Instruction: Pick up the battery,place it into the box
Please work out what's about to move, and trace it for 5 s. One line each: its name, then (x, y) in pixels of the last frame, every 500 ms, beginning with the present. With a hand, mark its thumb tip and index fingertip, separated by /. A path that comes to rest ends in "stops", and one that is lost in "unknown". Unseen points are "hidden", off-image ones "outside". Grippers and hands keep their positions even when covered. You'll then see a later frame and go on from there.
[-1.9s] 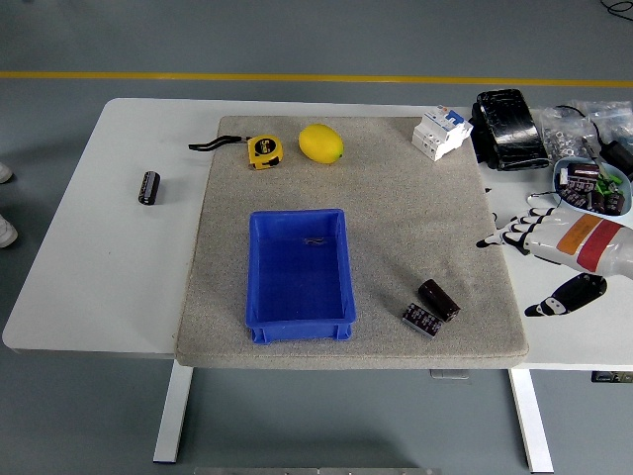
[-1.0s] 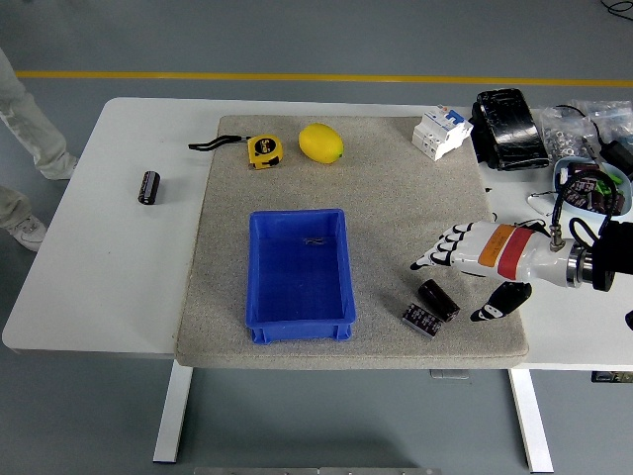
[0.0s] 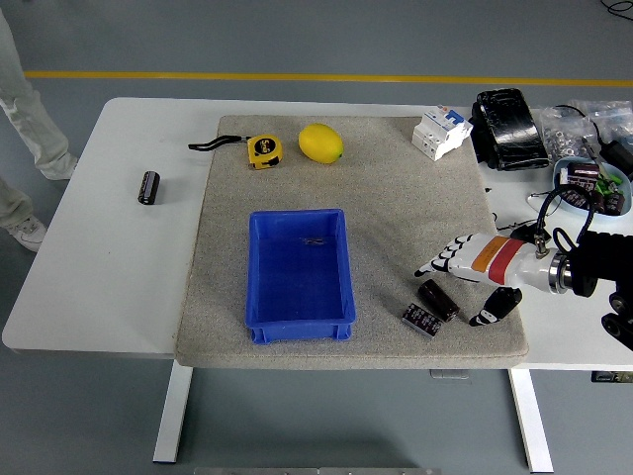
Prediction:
dark cylindrical battery: (438, 300) (438, 300) (442, 301) (447, 291) (436, 252) (358, 241) (305, 271) (295, 295) (292, 305) stops
white five-fingered robot hand: (470, 323)/(415, 274) (461, 325)/(409, 280) (459, 324)/(419, 284) (464, 308)/(425, 278) (455, 265)/(412, 239) (381, 252)/(334, 228) (333, 276)/(277, 260) (340, 274)/(280, 238) (393, 263)/(337, 218) (443, 290)/(391, 248) (448, 318)/(396, 281)

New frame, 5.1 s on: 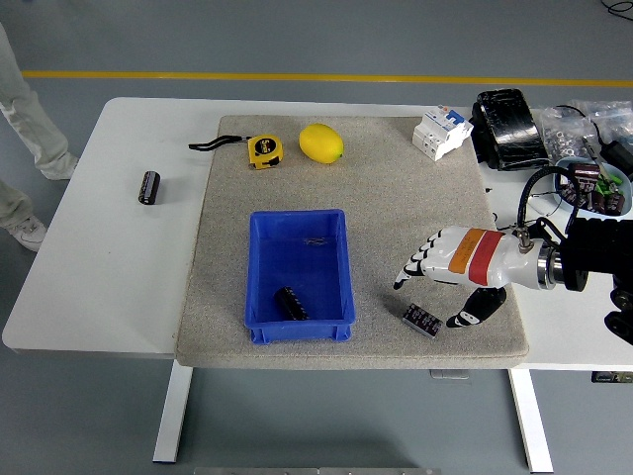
dark cylindrical battery with white print: (422, 320) (422, 320) (422, 320) (422, 320) (422, 320) (423, 318) (420, 298) (388, 252) (327, 259) (307, 299) (318, 314)
white five-fingered robot hand: (447, 324)/(395, 287) (440, 329)/(388, 293) (442, 335)/(391, 301) (446, 337)/(397, 304) (443, 339)/(399, 308) (438, 335)/(401, 311) (435, 316)/(399, 289) (404, 269)/(366, 243) (346, 270)/(302, 245) (329, 291)/(276, 262) (336, 290)/(280, 256)

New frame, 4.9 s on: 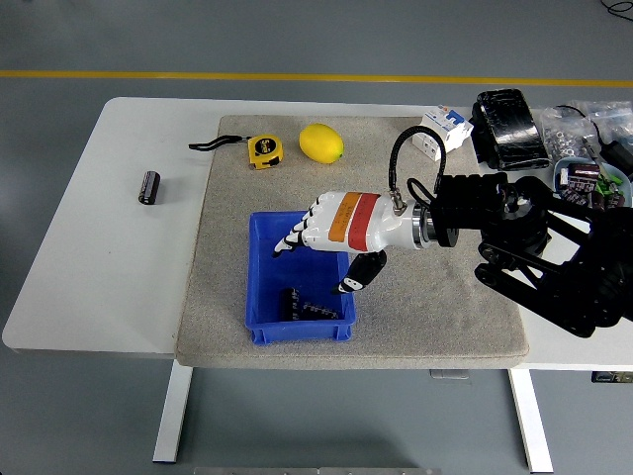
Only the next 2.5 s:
dark cylindrical battery: (290, 307) (290, 307) (290, 307) (296, 301) (300, 297) (300, 297)
white five-fingered robot hand: (333, 290)/(274, 255) (348, 288)/(303, 260) (359, 296)/(325, 275) (365, 295)/(335, 277) stops

